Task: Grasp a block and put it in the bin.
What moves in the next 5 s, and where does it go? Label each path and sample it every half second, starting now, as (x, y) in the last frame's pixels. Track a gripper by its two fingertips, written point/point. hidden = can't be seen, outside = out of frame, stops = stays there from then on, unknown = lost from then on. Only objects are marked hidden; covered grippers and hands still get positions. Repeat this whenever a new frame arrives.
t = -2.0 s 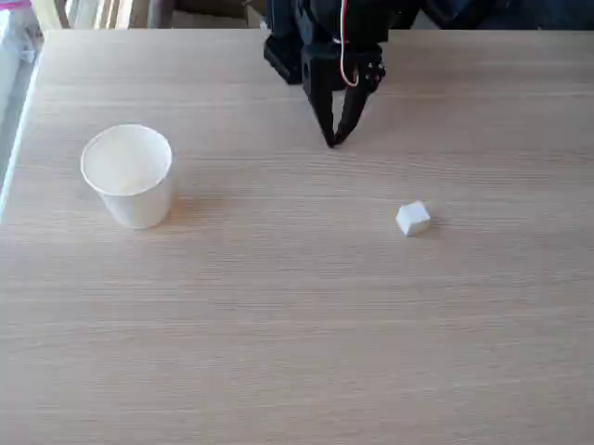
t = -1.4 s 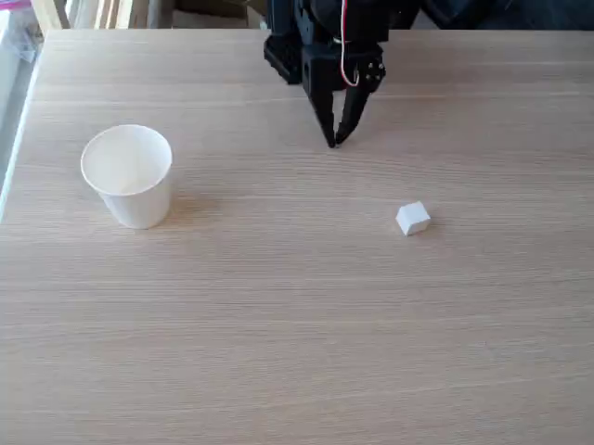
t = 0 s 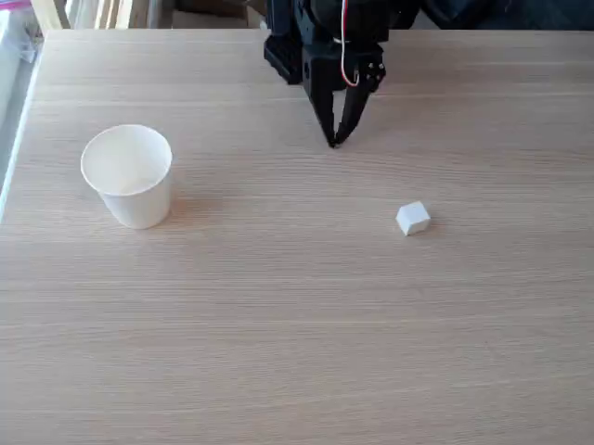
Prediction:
small white cube: (413, 218) (413, 218) (413, 218) (413, 218) (413, 218) (413, 218) (413, 218) (413, 218) (413, 218) (411, 218) (400, 217)
gripper: (335, 145)/(335, 145) (336, 156)/(336, 156) (354, 146)/(354, 146) (352, 149)/(393, 141) (362, 160)/(404, 152) (372, 182)/(416, 175) (384, 202)/(429, 195) (394, 215)/(440, 210) (394, 222)/(440, 218) (395, 228)/(433, 225) (387, 219)/(403, 218)

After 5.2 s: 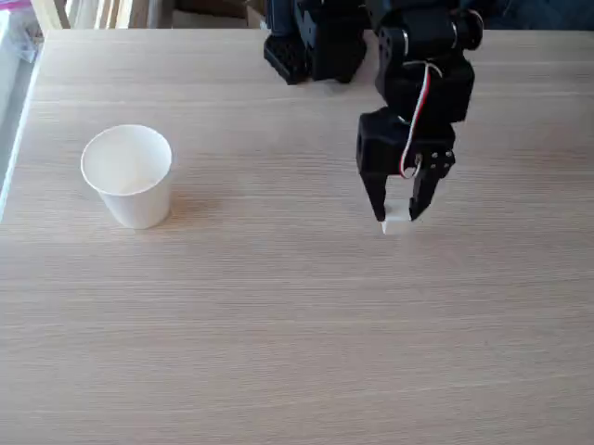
small white cube: (396, 217) (262, 147) (203, 148) (145, 148) (130, 168) (141, 185) stops
gripper: (385, 222)/(402, 221) (246, 149)/(266, 153) (145, 110)/(161, 119) (124, 144)/(141, 153) (107, 147)/(142, 168) (236, 155)/(236, 155) (338, 153)/(338, 153) (324, 148)/(325, 148) (320, 146)/(320, 146) stops

